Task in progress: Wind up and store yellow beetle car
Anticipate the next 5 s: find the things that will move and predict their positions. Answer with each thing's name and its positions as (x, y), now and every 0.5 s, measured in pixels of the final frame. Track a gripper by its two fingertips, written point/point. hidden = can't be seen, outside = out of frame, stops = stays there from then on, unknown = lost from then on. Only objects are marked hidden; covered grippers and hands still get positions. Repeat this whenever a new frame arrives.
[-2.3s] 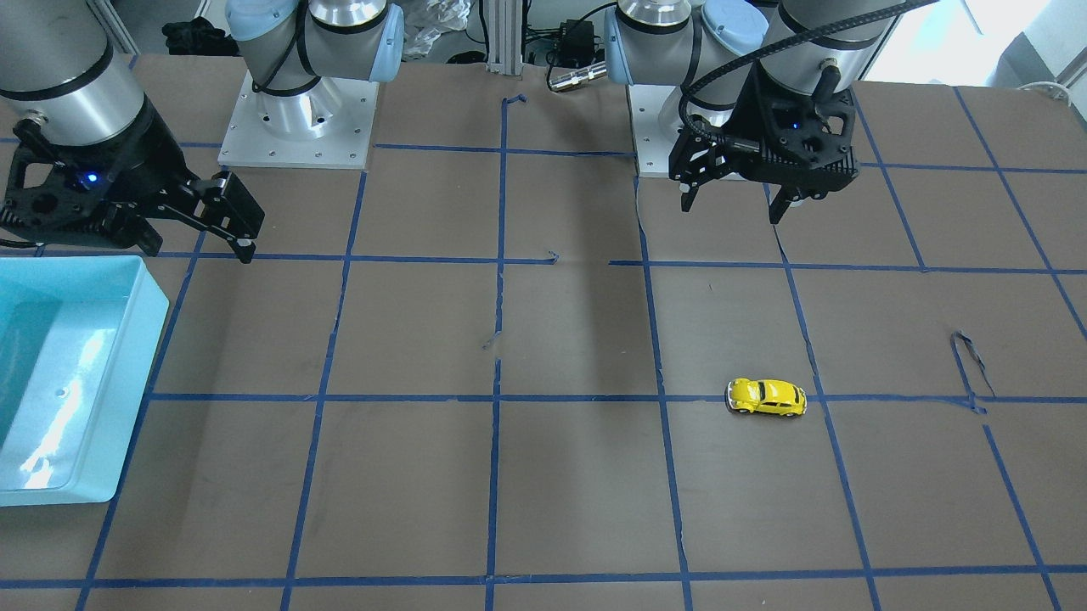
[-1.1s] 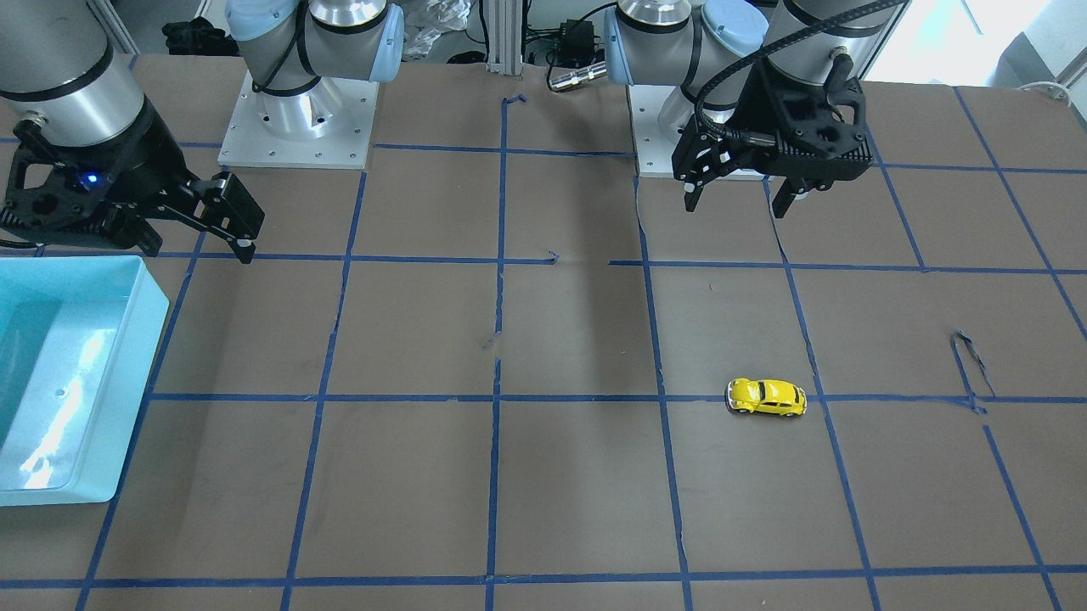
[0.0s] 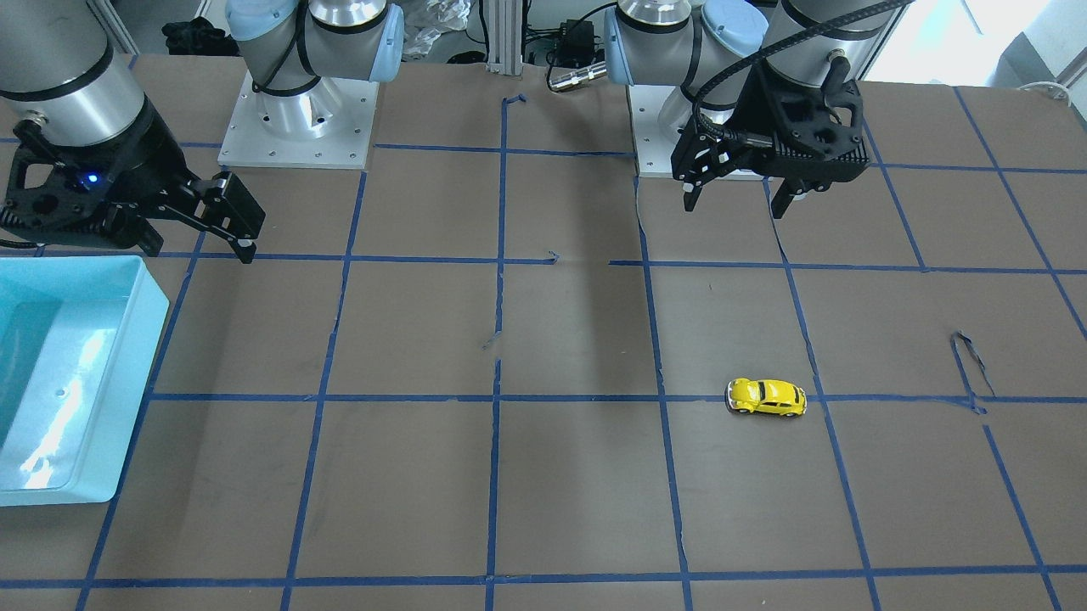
robot's left gripper: (770, 213)/(690, 206) (770, 211)/(690, 205) (797, 225)/(715, 210) (818, 304)/(752, 268) (794, 374)/(759, 319) (784, 412)/(773, 356) (790, 415)/(780, 361) (785, 420)/(773, 370) (772, 422)/(761, 375) (769, 416)/(760, 382) (766, 414)/(760, 387)
robot's right gripper: (249, 256)/(163, 250) (248, 265)/(162, 259) (246, 266)/(160, 260) (257, 258)/(170, 253) (290, 252)/(204, 250) (301, 249)/(218, 247) (297, 250)/(214, 248) (297, 238)/(215, 235) (297, 225)/(215, 221) (290, 225)/(206, 222) (289, 225)/(205, 222)

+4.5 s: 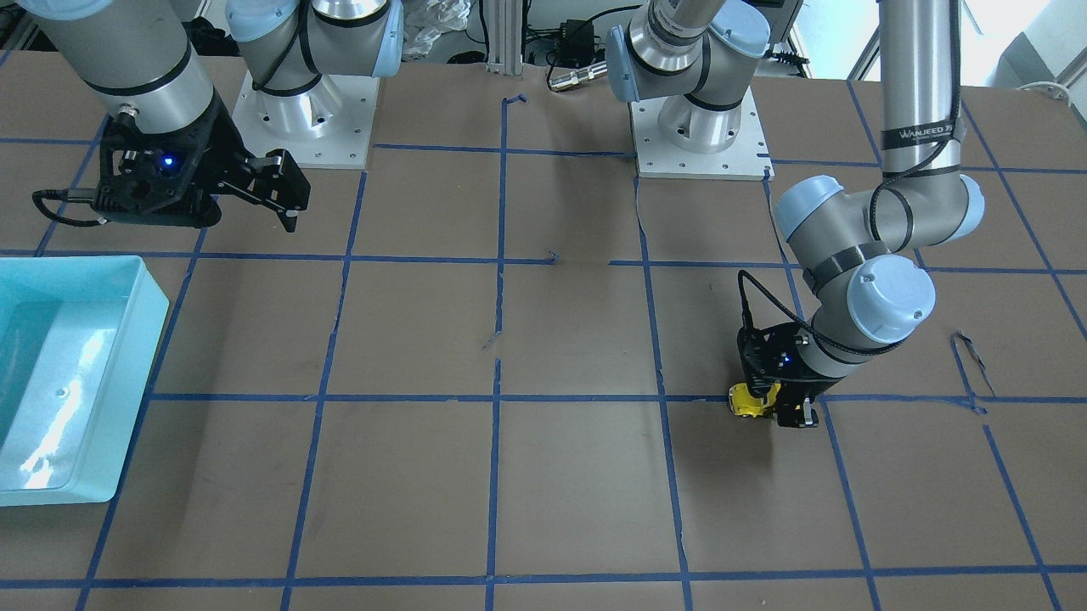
yellow beetle toy car: (768, 399) (771, 399) (780, 399) (801, 398) (816, 397) (802, 395) (761, 396) (634, 404) (530, 410) (476, 414) (443, 416)
robot's left gripper: (768, 415)/(760, 383) (766, 414)/(760, 387) (778, 414)/(771, 387) (800, 412)/(792, 386) (821, 409)/(812, 383) (828, 408)/(818, 381) (840, 420)/(819, 366) (841, 421)/(820, 366) (842, 421)/(821, 366) (847, 421)/(824, 366) (850, 423)/(812, 370)
robot's right gripper: (290, 225)/(206, 222) (289, 225)/(205, 222) (289, 226)/(205, 223) (290, 227)/(206, 225) (289, 229)/(205, 226) (288, 229)/(203, 226) (288, 231)/(204, 228) (286, 233)/(202, 230) (283, 234)/(198, 230) (276, 236)/(192, 232) (278, 241)/(191, 249)

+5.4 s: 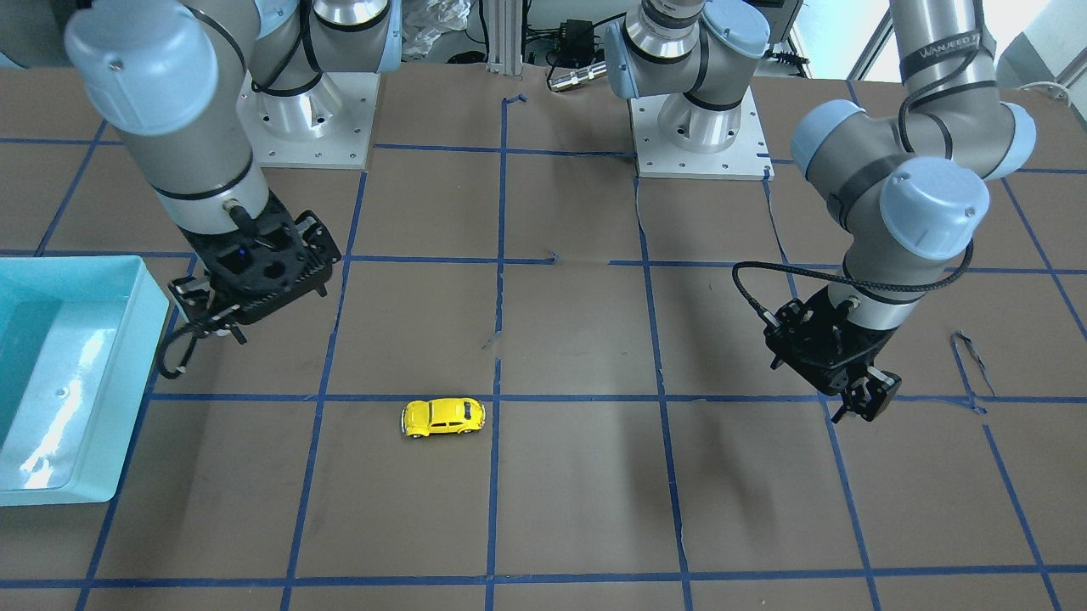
yellow beetle toy car: (443, 416) (443, 416) (443, 416) (443, 416) (443, 416) (443, 416) (433, 415) (389, 409) (339, 403) (154, 374) (30, 361)
robot's left gripper: (834, 416)/(778, 368) (796, 331)/(722, 303) (796, 236)/(715, 222) (803, 199)/(720, 188) (799, 185)/(718, 176) (802, 182)/(721, 173) stops
robot's right gripper: (317, 289)/(243, 330) (401, 317)/(356, 372) (423, 339)/(399, 400) (439, 357)/(421, 417) (444, 363)/(427, 422) (451, 370)/(435, 429) (452, 376)/(439, 423) (438, 388)/(429, 417) (335, 381)/(317, 412) (141, 352)/(115, 385) (15, 339)/outside

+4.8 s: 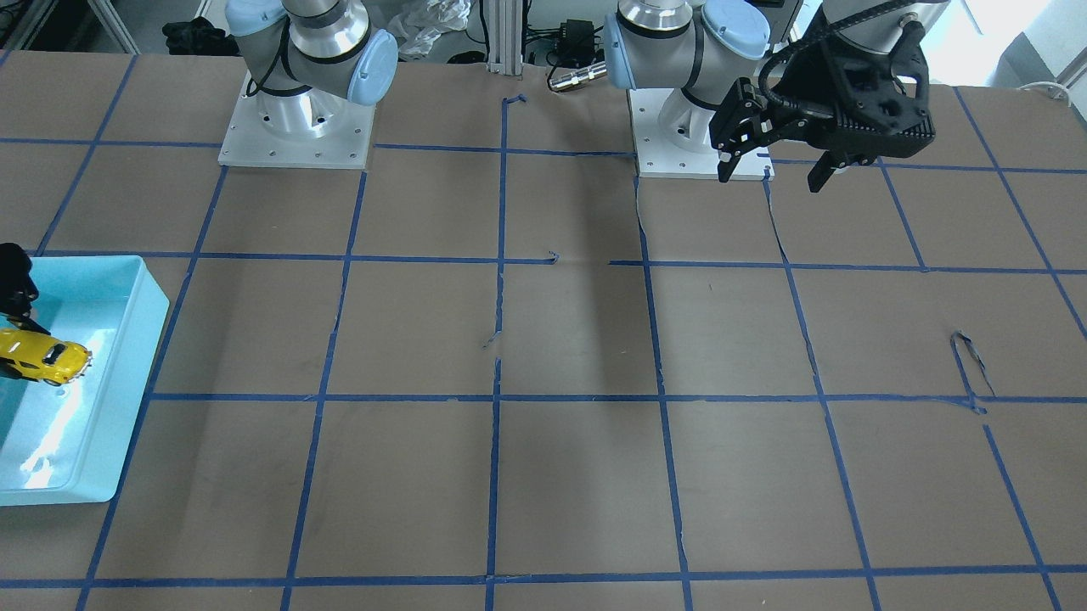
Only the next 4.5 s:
yellow beetle toy car: (41, 356) (13, 367) (34, 372) (52, 371) (61, 372) stops
robot's right gripper: (42, 340)/(17, 374) outside (25, 361)/(17, 393) (48, 355)/(42, 386) (32, 336)/(10, 393) (2, 278)/outside (82, 243)/outside (221, 236)/(128, 237) (295, 223)/(210, 217) (300, 211)/(215, 205)

